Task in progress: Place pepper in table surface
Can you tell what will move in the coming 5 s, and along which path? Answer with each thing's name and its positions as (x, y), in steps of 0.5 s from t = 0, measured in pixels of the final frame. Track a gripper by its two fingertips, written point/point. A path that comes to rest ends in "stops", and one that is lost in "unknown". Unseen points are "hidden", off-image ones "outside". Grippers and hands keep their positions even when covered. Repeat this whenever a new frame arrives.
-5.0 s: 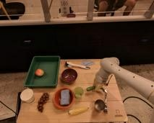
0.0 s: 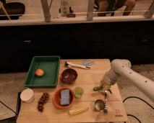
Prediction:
robot's right gripper: (103, 92)/(101, 86) (104, 94)/(101, 85) (106, 96)/(100, 82) stops

